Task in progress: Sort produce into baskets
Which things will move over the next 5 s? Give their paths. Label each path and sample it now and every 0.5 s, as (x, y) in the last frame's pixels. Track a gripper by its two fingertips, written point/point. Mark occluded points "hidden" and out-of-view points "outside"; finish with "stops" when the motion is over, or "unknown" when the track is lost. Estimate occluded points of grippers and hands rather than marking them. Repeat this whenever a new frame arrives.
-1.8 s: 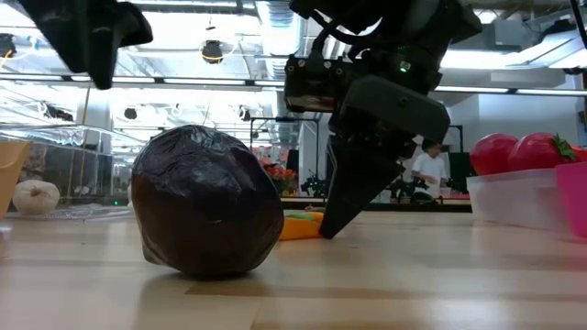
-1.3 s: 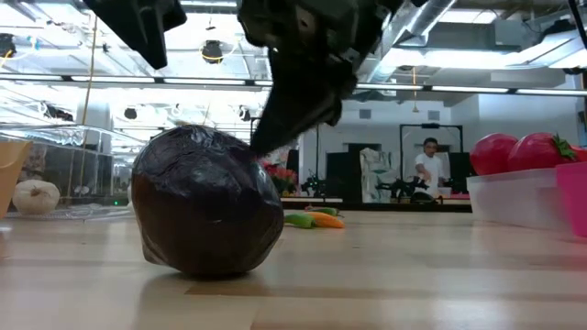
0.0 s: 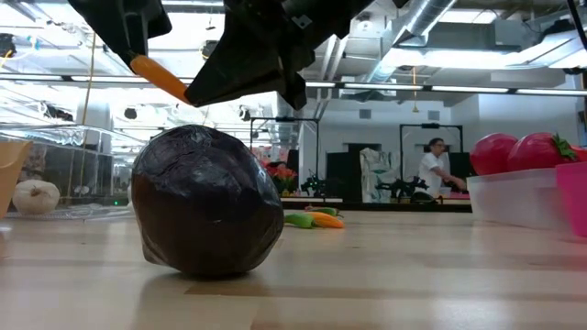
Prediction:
orange chili pepper: (322, 220) (322, 220) (322, 220) (322, 220) (322, 220) (322, 220) (322, 220) (322, 220) (322, 219) (323, 219) (283, 174)
robot's left gripper: (142, 69)/(125, 52) (135, 62)/(133, 60) (136, 61)/(136, 61) (114, 57)/(114, 56) outside outside outside outside outside (9, 92)/outside (137, 75)/(118, 67)
robot's right gripper: (192, 101)/(193, 102) (191, 100)/(193, 101) (190, 99)/(195, 105) (191, 104)/(207, 120) (244, 155)/(254, 162) (266, 172)/(275, 175) (320, 198)/(325, 193) (330, 221)/(334, 214) (326, 222)/(329, 216) (329, 225)/(330, 224) (307, 203)/(308, 202)

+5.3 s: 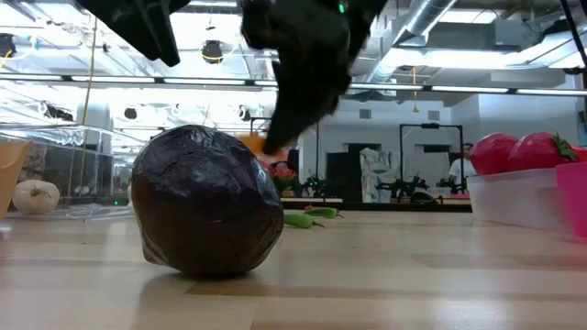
orange chili pepper: (260, 147) (182, 60) (180, 56) (181, 58) (166, 62) (86, 75) (1, 88) hidden hidden hidden hidden
robot's left gripper: (174, 61)/(159, 57) (168, 62)/(151, 56) (164, 58)/(153, 54) (154, 56)/(154, 56) (155, 55)/(155, 55) (52, 69)/(52, 69) outside outside outside stops
robot's right gripper: (269, 155)/(270, 156) (195, 71)/(196, 73) (193, 70)/(194, 72) (193, 72)/(195, 74) (190, 69)/(196, 77) (208, 87)/(215, 97) (222, 100)/(227, 109) (289, 161)/(293, 162) (309, 211)/(313, 206) (299, 210)/(304, 206) (304, 223)/(308, 219)

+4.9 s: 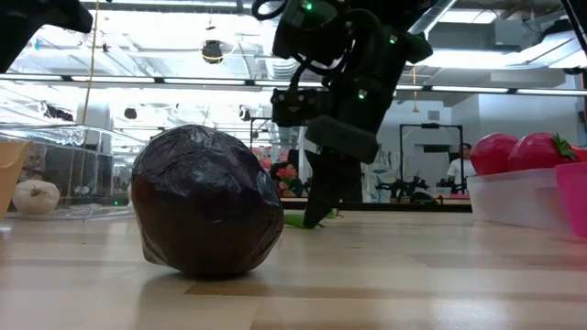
green chili pepper: (296, 221) (295, 220) (295, 220) hidden (152, 68) (146, 50) (146, 48) (147, 46) hidden hidden hidden
robot's left gripper: outside outside (67, 75)/(42, 65) (137, 55)/(118, 44) (154, 55)/(138, 47) (149, 55)/(133, 47) (144, 53)/(136, 49) (144, 53)/(137, 49) outside outside outside
robot's right gripper: (306, 224)/(310, 220) (306, 222)/(308, 220) (294, 213)/(296, 212) (215, 137)/(219, 141) (167, 73)/(173, 80) (153, 50)/(159, 58) (152, 47)/(157, 55) (147, 39)/(159, 59) (176, 89)/(193, 109) (248, 164)/(259, 170) (295, 189)/(302, 187)

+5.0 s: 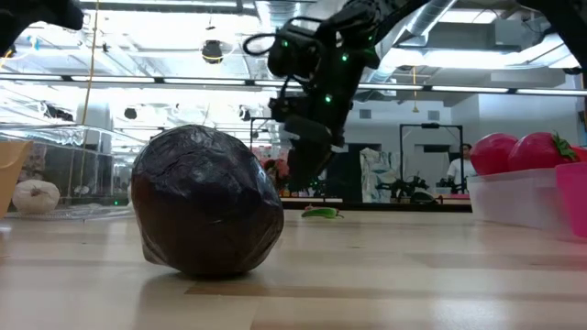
green chili pepper: (322, 213) (322, 213) (322, 213) (320, 213) (288, 192) (236, 130) (182, 58) (170, 42) (169, 41) (133, 51) hidden
robot's left gripper: outside outside outside (43, 78)/(9, 69) (158, 55)/(141, 50) (172, 46)/(157, 38) (171, 44)/(154, 35) (170, 44)/(154, 36) (165, 42)/(160, 39) (151, 48)/(146, 46) outside
robot's right gripper: (295, 189)/(302, 187) (322, 199)/(327, 196) (331, 219)/(335, 215) (328, 218)/(329, 216) (303, 203)/(304, 202) (234, 131)/(235, 132) (182, 60)/(185, 63) (177, 54)/(180, 58) (174, 50)/(177, 55) (175, 54)/(185, 66) (204, 97)/(215, 105)

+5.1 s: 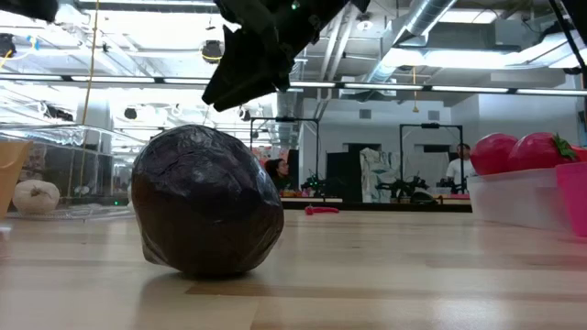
red chili pepper: hidden hidden hidden hidden hidden (137, 73) (131, 60) (124, 41) (126, 41) (77, 44) (3, 49)
robot's left gripper: outside outside outside outside (13, 64)/outside (90, 54)/(66, 50) (132, 44)/(113, 42) (132, 52)/(113, 51) (123, 52)/(119, 52) (108, 56)/(102, 55) outside
robot's right gripper: (206, 100)/(217, 108) (214, 111)/(227, 118) (212, 186)/(226, 185) (222, 217)/(231, 215) (219, 212)/(221, 212) (169, 120)/(172, 124) (130, 54)/(133, 60) (118, 34)/(122, 41) (118, 34)/(123, 41) (131, 54)/(147, 79) (214, 150)/(226, 160)

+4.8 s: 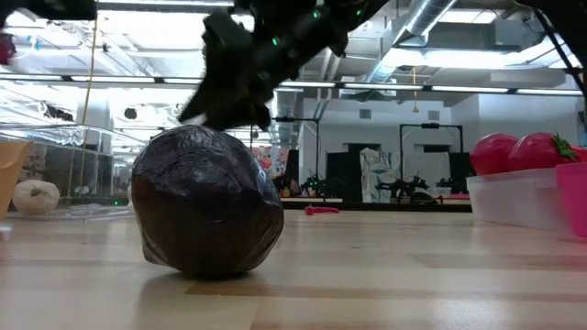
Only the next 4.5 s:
red chili pepper: (323, 210) (323, 210) (323, 210) (323, 210) (323, 210) (322, 209) (309, 180) (265, 157) (182, 94) (142, 52)
robot's left gripper: outside outside outside outside outside outside (77, 63)/(54, 59) (160, 40)/(146, 39) (154, 44)/(137, 43) (137, 49)/(114, 43)
robot's right gripper: (177, 115)/(191, 131) (259, 178)/(271, 179) (300, 189)/(309, 185) (319, 195)/(324, 192) (326, 215)/(330, 211) (328, 215)/(329, 215) (317, 190)/(317, 190) (270, 165)/(270, 165) (191, 109)/(192, 110) (146, 59)/(148, 62)

